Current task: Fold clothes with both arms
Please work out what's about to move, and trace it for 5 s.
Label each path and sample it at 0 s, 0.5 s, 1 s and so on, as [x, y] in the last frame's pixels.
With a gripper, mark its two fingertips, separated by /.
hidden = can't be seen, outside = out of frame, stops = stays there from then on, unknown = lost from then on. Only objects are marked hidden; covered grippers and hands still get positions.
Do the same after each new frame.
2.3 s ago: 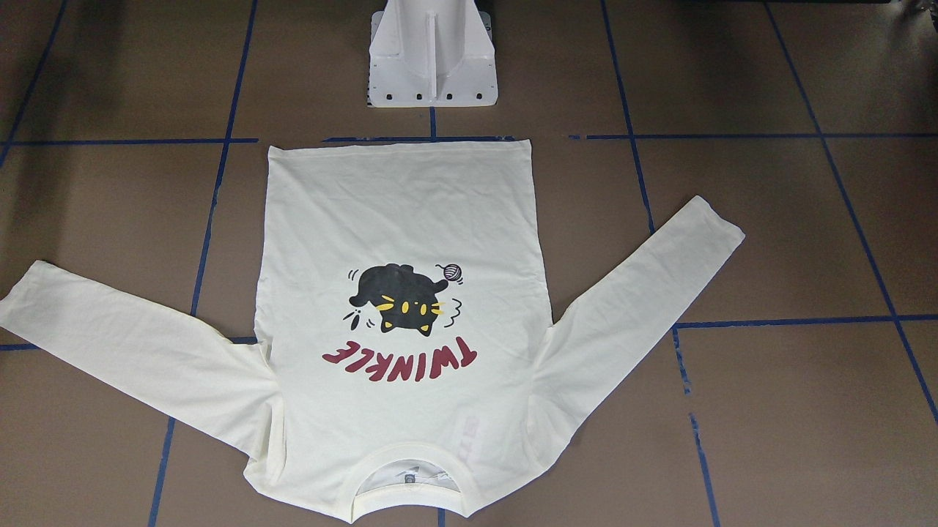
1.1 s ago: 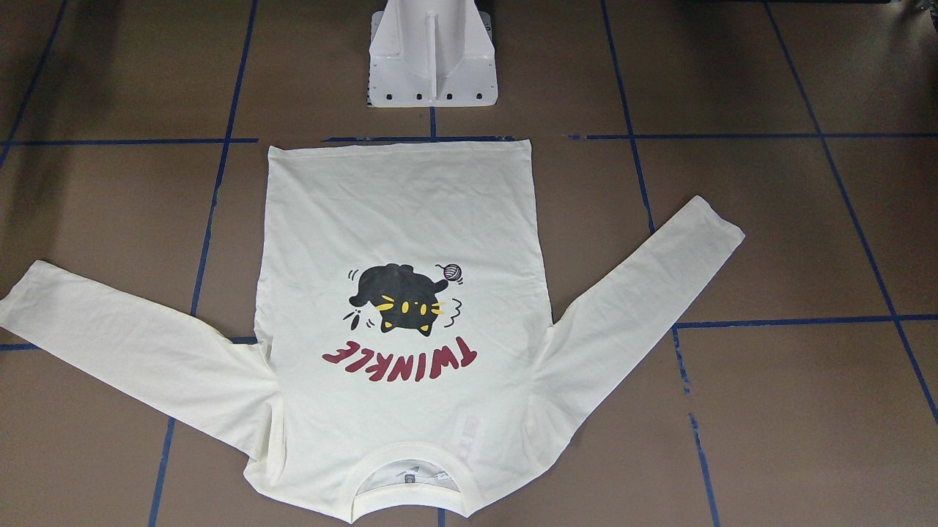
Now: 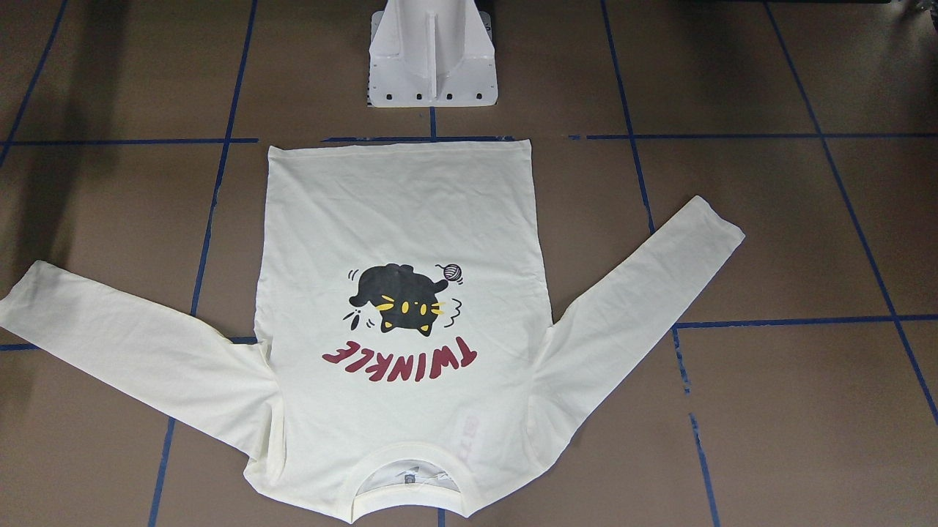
cream long-sleeve shirt with cat print: [393, 334] [393, 334] [393, 334] [393, 334] [393, 334] [401, 334] [413, 332] [427, 329] stops
robot's left gripper: outside outside outside outside outside outside outside outside outside outside/[922, 213] [836, 219]/[790, 210]
robot's right gripper: outside outside [8, 313]/outside [15, 313]/outside [5, 315]/[4, 315] [70, 312]/[69, 312] [321, 309]/[320, 309] [528, 283]/[527, 283] [567, 281]/[554, 281] [588, 263]/[538, 267] [482, 244]/[427, 245]

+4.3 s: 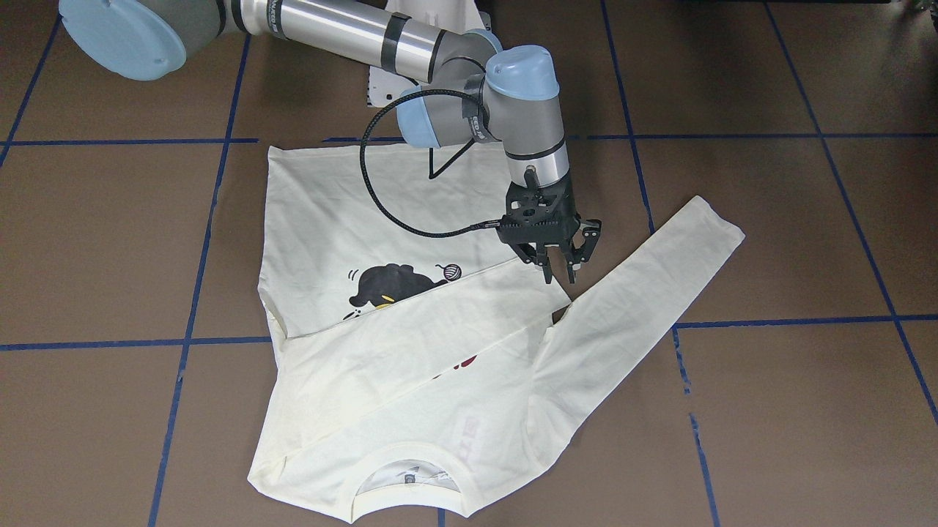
robot's left gripper: outside [903, 226]/[851, 215] [802, 213]/[759, 206] [771, 224]/[731, 219] [770, 238]/[731, 235] [759, 245]/[725, 242] [755, 244]/[723, 241] [748, 244]/[726, 242] [735, 241]/[734, 241] [694, 210]/[694, 209] [555, 222]/[554, 222]
robot's right gripper: [579, 279]/[549, 280] [549, 251]/[493, 255] [419, 238]/[366, 238] [375, 231]/[323, 230] [368, 230]/[317, 229] [366, 231]/[315, 230] [366, 231]/[316, 229] [368, 229]/[317, 228] [369, 225]/[318, 225] [351, 211]/[300, 213] [268, 223]/[215, 225]

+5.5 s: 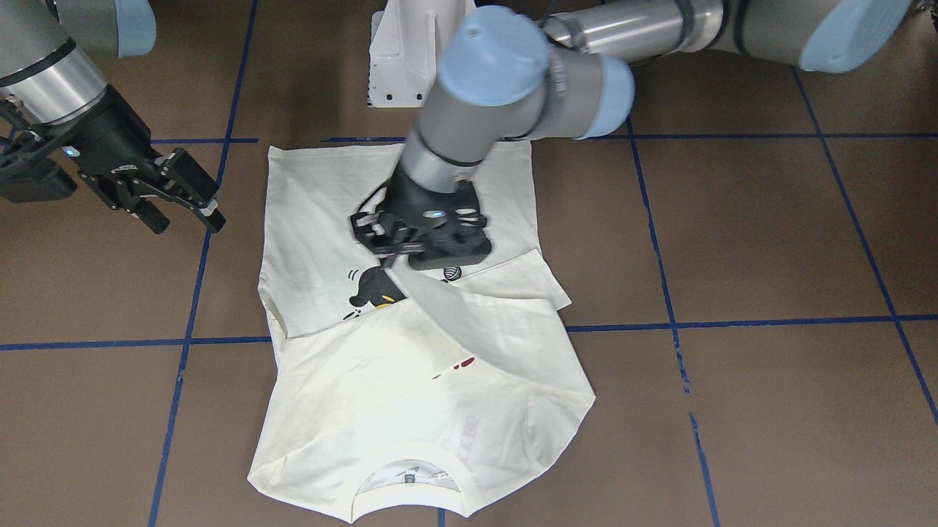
robot's left gripper: [319, 284]/[318, 284] [299, 299]/[298, 299] [294, 305]/[293, 305] [286, 301]/[270, 300] [348, 294]/[292, 292] [487, 251]/[440, 241] [552, 249]/[510, 241] [554, 255]/[513, 247] stops
robot's right gripper: [201, 230]/[149, 230] [176, 227]/[124, 226] [166, 218]/[114, 218] [163, 215]/[112, 215] [187, 196]/[138, 194] [269, 179]/[225, 170] [289, 162]/[255, 151] [279, 153]/[247, 141] [283, 151]/[254, 140] [286, 154]/[261, 145] [278, 155]/[272, 153]

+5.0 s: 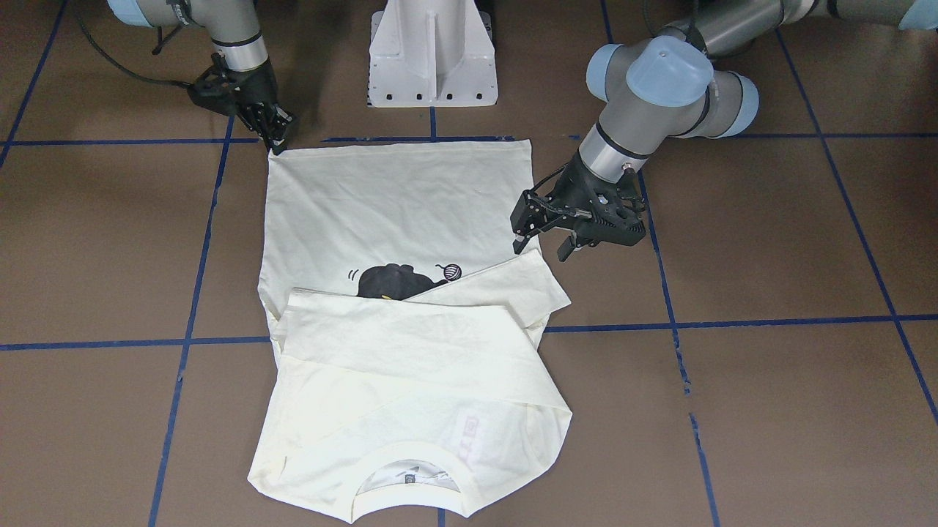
cream long-sleeve shirt with cat print: [406, 331] [406, 331] [406, 331] [406, 331] [406, 331] [406, 331] [406, 331] [406, 331] [408, 320] [410, 304] [413, 286]
robot's left gripper: [557, 260]/[516, 253] [549, 247]/[509, 244] [542, 191]/[507, 194] [531, 149]/[503, 156] [532, 133]/[507, 141] [531, 134]/[506, 141] [534, 141]/[510, 148] [528, 145]/[517, 148] [518, 139]/[518, 139] [522, 105]/[522, 105] [535, 78]/[534, 78]
robot's right gripper: [279, 155]/[272, 152] [275, 151]/[274, 151] [278, 145]/[277, 145] [278, 145]/[277, 145] [278, 145]/[277, 145] [278, 145]/[277, 145] [277, 145]/[277, 145] [277, 145]/[277, 145] [278, 144]/[278, 144] [282, 115]/[281, 115] [294, 75]/[294, 75]

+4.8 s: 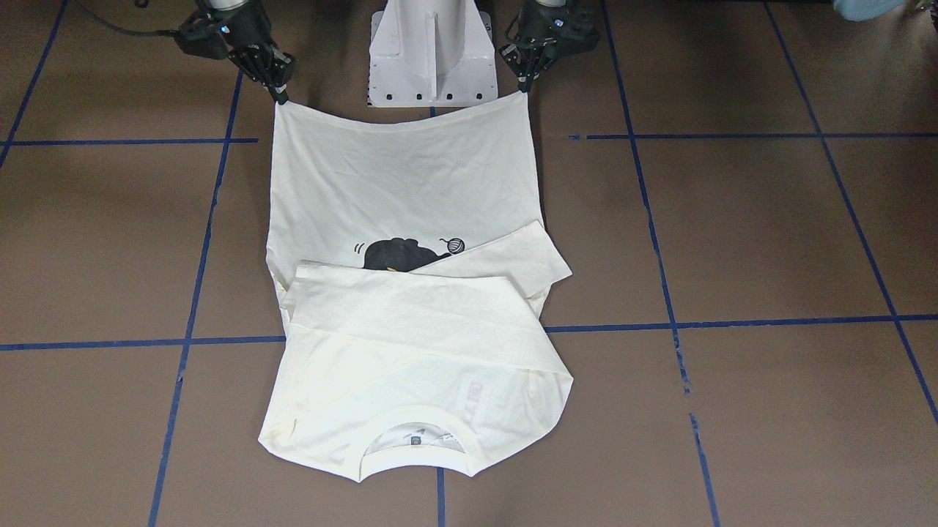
cream long-sleeve shirt with cat print: [412, 293] [416, 275] [419, 259] [422, 305] [421, 317] [419, 330] stops
robot's left gripper: [527, 81]/[526, 81] [552, 73]/[552, 73] [544, 91]/[543, 91] [562, 228]/[562, 228] [582, 344]/[582, 344] [577, 387]/[577, 387] [578, 391]/[576, 392] [596, 367]/[574, 370] [608, 349]/[586, 352] stops
robot's right gripper: [289, 85]/[288, 85] [300, 66]/[299, 66] [292, 73]/[291, 73] [280, 183]/[279, 183] [264, 295]/[263, 294] [255, 354]/[254, 353] [258, 362]/[256, 362] [275, 354]/[248, 345] [284, 279]/[239, 263] [294, 247]/[265, 232] [303, 237]/[278, 224]

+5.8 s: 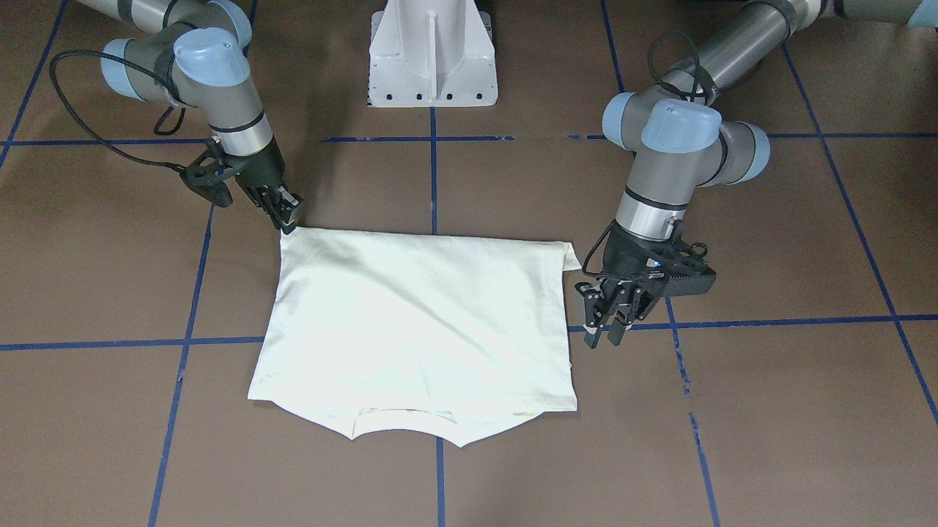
cream long-sleeve shirt with cat print: [419, 331] [416, 318] [410, 301] [374, 230] [371, 218] [371, 215] [371, 215] [375, 221] [396, 251] [417, 281] [437, 309]
robot's left gripper: [612, 346]/[590, 349] [612, 346]/[590, 349] [599, 336]/[577, 338] [575, 294]/[551, 294] [528, 228]/[508, 232] [519, 209]/[500, 216] [520, 218]/[503, 224] [520, 231]/[518, 232] [537, 294]/[535, 295] [535, 414]/[532, 415] [563, 353]/[536, 356]
robot's right gripper: [290, 234]/[279, 227] [296, 218]/[295, 217] [308, 128]/[308, 127] [328, 61]/[317, 59] [325, 100]/[290, 91] [317, 145]/[283, 133] [318, 152]/[283, 140] [317, 154]/[282, 142] [318, 154]/[283, 142] [327, 156]/[292, 146] [369, 168]/[334, 158]

